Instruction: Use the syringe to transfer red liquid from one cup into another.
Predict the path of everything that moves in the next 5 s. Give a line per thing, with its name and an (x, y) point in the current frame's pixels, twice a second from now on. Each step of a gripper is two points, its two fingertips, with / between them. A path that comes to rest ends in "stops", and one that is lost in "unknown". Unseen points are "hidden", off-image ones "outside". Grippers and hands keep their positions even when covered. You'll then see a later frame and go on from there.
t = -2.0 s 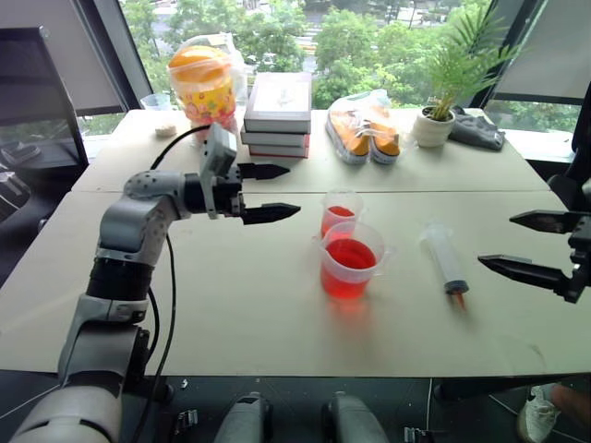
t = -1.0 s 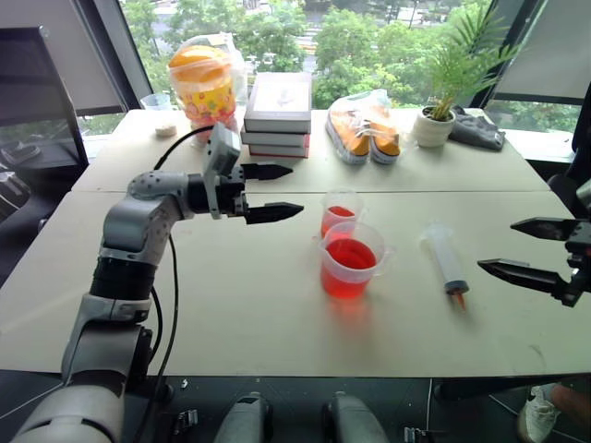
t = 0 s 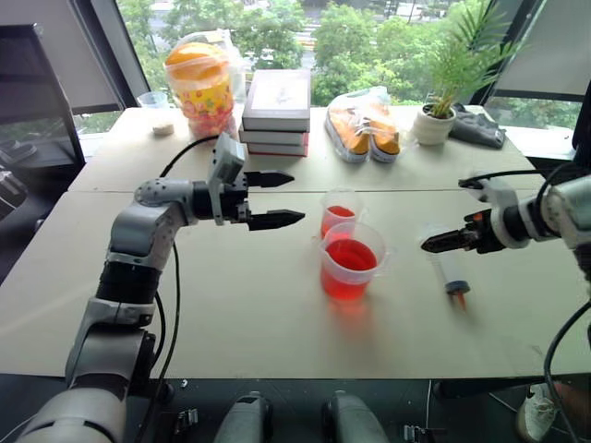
clear plastic syringe with orange tip: (446, 261) (452, 263) (453, 219) (442, 109) (387, 184) (363, 220) (359, 222) (359, 220) (358, 215) (355, 211) (356, 181)
left gripper: (306, 215)/(295, 178) (306, 217)/(295, 179) (311, 211)/(300, 174) (319, 200)/(310, 163) (332, 191)/(327, 151) (354, 194)/(352, 152) (374, 189)/(370, 153) (379, 178)/(372, 162) (378, 169)/(369, 158) (373, 160)/(365, 141) (351, 160)/(344, 128)
right gripper: (421, 247)/(428, 240) (420, 255)/(430, 244) (426, 208)/(447, 194) (420, 90)/(462, 78) (367, 172)/(404, 162) (344, 211)/(376, 200) (340, 213)/(372, 203) (342, 209)/(374, 199) (340, 208)/(371, 197) (336, 209)/(367, 198) (336, 181)/(369, 169)

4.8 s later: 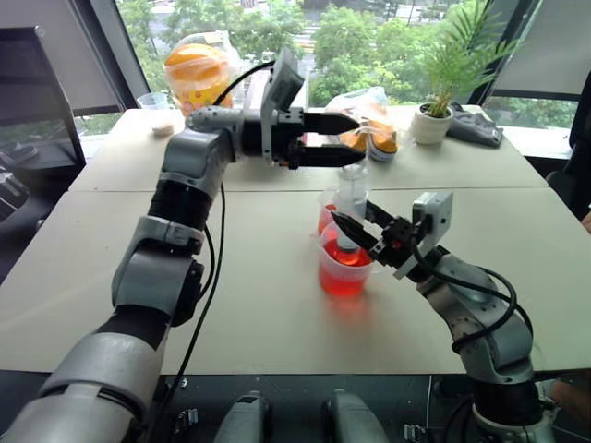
clear plastic syringe with orange tip: (350, 210) (366, 137) (366, 117) (350, 155) (345, 159) (344, 162) (344, 162) (343, 162) (363, 140) (360, 140) (431, 219)
left gripper: (366, 156)/(359, 125) (329, 166)/(321, 133) (314, 160)/(303, 127) (341, 131)/(325, 99) (366, 112)/(351, 90) (366, 110)/(357, 102) (365, 114)/(358, 107) (363, 118)/(358, 111) (343, 138)/(328, 118) (301, 187)/(291, 157) (306, 213)/(298, 177)
right gripper: (331, 211)/(362, 199) (344, 135)/(380, 123) (346, 113)/(380, 102) (333, 152)/(362, 142) (327, 157)/(356, 148) (325, 158)/(354, 150) (325, 156)/(354, 146) (325, 154)/(353, 143) (346, 133)/(376, 121) (344, 131)/(374, 123) (408, 205)/(427, 192)

